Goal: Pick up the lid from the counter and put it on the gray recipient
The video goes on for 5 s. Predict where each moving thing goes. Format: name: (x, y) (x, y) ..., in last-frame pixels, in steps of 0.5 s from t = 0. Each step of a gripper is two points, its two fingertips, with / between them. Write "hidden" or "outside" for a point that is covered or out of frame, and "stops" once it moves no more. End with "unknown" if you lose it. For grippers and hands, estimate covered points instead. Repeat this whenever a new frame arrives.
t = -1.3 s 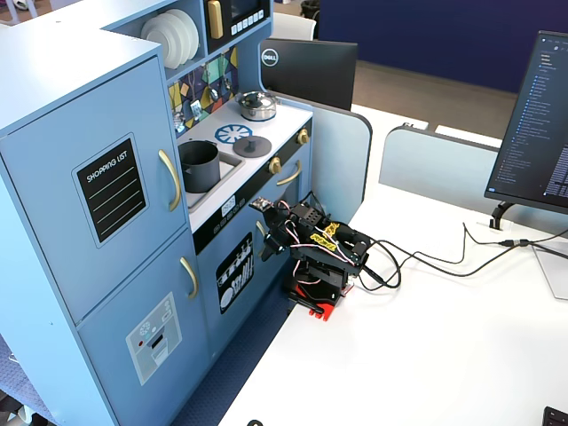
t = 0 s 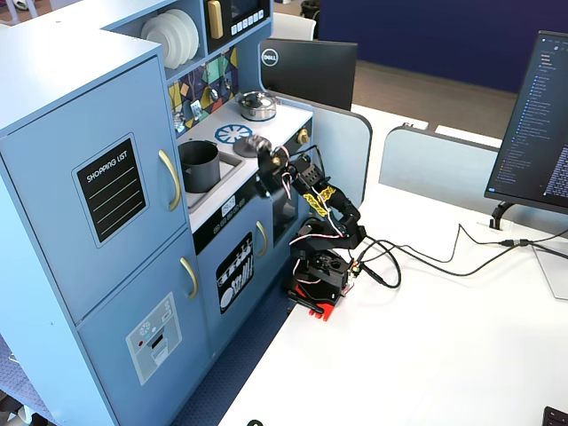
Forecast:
gray lid: (252, 146) (252, 146) (252, 147) (253, 148) (252, 147) (252, 147) (253, 146) (240, 126) (221, 131) (202, 145) (197, 149)
black gripper: (251, 201)/(249, 195) (248, 170)/(248, 166) (246, 147)/(248, 144) (246, 148)/(251, 145) (244, 146)/(252, 143) (242, 146)/(253, 142) (248, 143)/(253, 140) (236, 124)/(240, 120) (217, 130)/(221, 125) (197, 143)/(200, 138) (191, 148)/(195, 142)

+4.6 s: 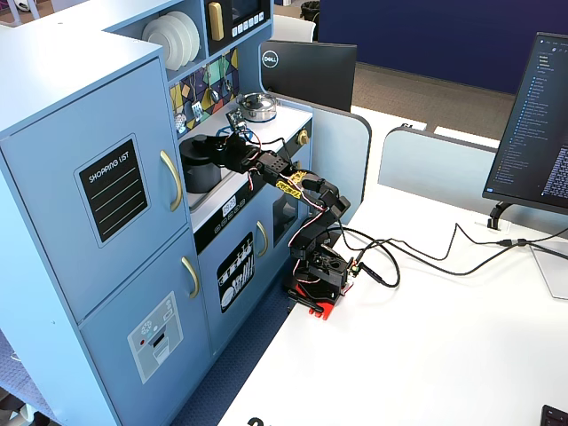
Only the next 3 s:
black gripper: (193, 146)/(196, 140) (191, 148)/(194, 143) (188, 152)/(194, 144) (185, 157)/(195, 145) (193, 162)/(209, 146) (235, 193)/(241, 183) (257, 245)/(256, 239)

